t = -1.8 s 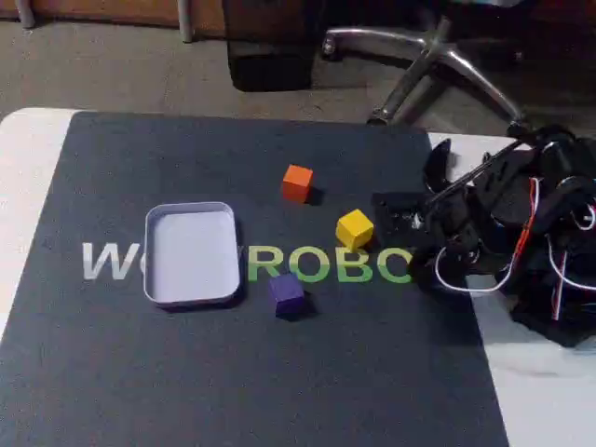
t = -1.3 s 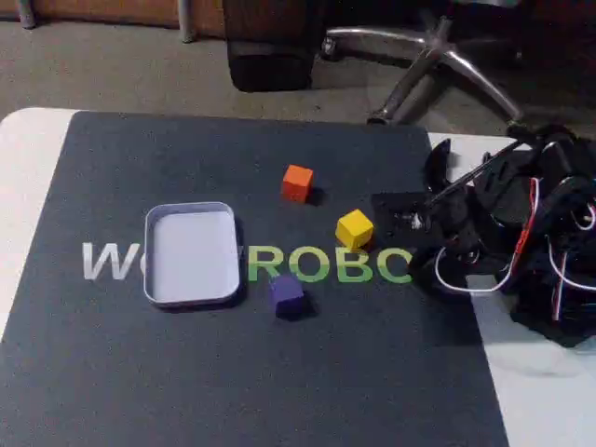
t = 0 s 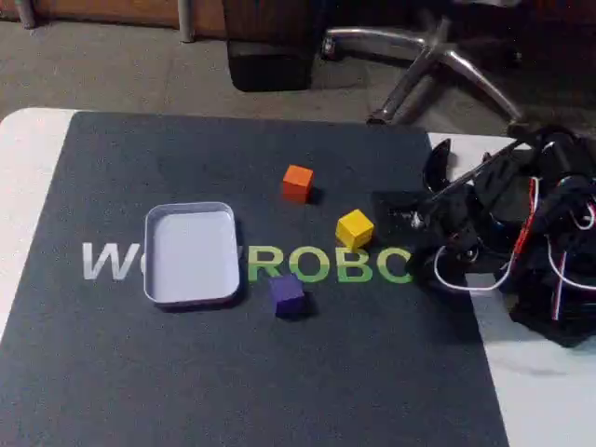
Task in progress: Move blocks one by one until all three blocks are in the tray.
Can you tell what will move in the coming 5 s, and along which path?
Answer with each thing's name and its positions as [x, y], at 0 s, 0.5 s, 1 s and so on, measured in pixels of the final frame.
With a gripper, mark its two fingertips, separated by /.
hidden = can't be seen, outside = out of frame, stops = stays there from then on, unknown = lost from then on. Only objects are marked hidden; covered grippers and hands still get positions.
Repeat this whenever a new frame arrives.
yellow cube: [355, 230] [355, 230] [355, 230] [355, 230] [355, 230] [355, 230] [355, 230] [355, 230] [355, 230] [355, 229] [306, 226]
gripper: [408, 275]/[409, 276] [388, 259]/[389, 260] [405, 233]/[407, 248] [423, 208]/[427, 224] [404, 199]/[400, 219] [386, 204]/[372, 234] [371, 209]/[352, 240] [365, 213]/[343, 246] [360, 222]/[343, 250] [354, 228]/[345, 244] [313, 225]/[303, 240]

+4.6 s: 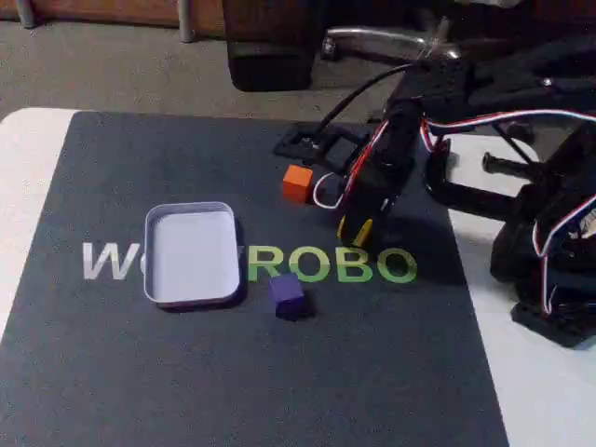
yellow cube: [355, 229] [294, 225] [249, 229] [226, 236] [210, 245] [194, 264] stops
gripper: [353, 228]/[344, 243] [297, 223]/[286, 238] [249, 225]/[234, 237] [222, 233]/[205, 245] [217, 235]/[199, 247] [215, 235]/[174, 264] [251, 213]/[218, 251] [297, 218]/[281, 268] [301, 232]/[299, 286] [304, 260]/[308, 317] [276, 273]/[274, 331]

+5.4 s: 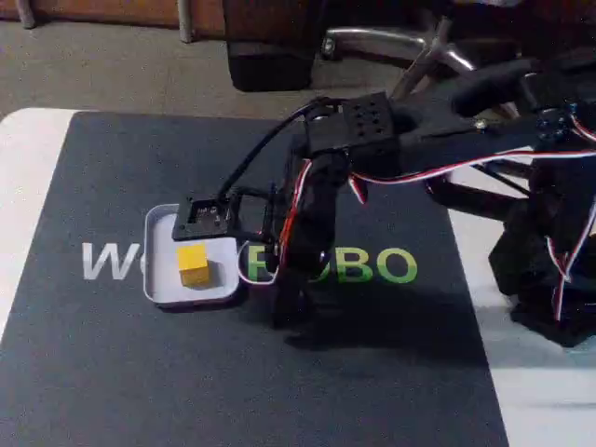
purple cube: [287, 295] [287, 295] [251, 264] [215, 233] [202, 216] [191, 221] [172, 237] stops
gripper: [279, 275]/[276, 328] [278, 275]/[277, 305] [267, 267]/[264, 288] [218, 222]/[204, 238] [204, 201]/[186, 212] [206, 202]/[177, 221] [228, 190]/[193, 212] [290, 128]/[255, 148] [322, 131]/[288, 161] [312, 144]/[282, 177] [304, 161]/[280, 193]

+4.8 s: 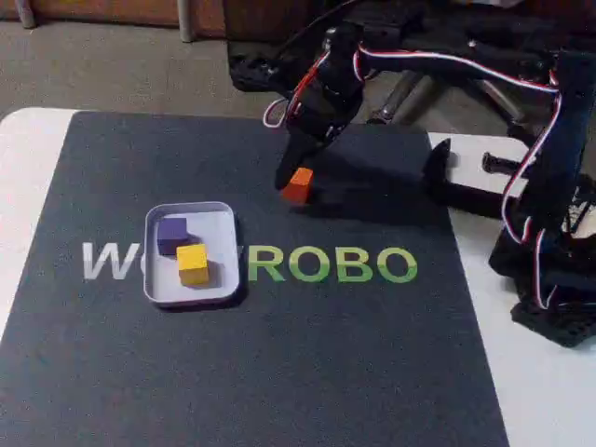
orange cube: [297, 183] [297, 185] [299, 186] [288, 189] [245, 198] [220, 198] [204, 212] [202, 233] stops
gripper: [306, 157]/[278, 191] [302, 169]/[280, 200] [298, 174]/[288, 190] [285, 181]/[276, 195] [230, 192]/[219, 207] [198, 191]/[184, 204] [205, 188]/[191, 202] [219, 198]/[192, 228] [227, 184]/[199, 216] [277, 156]/[265, 183] [322, 158]/[322, 159]

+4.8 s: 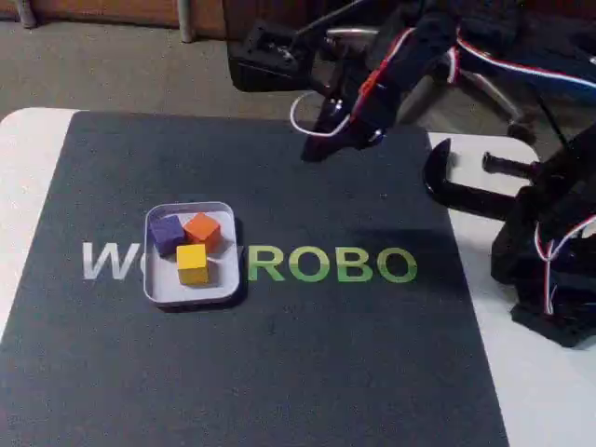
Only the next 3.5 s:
gripper: [305, 154]/[303, 162] [344, 168]/[344, 169] [376, 189]/[376, 190] [384, 225]/[384, 227] [400, 260]/[400, 261] [408, 278]/[409, 279] stops

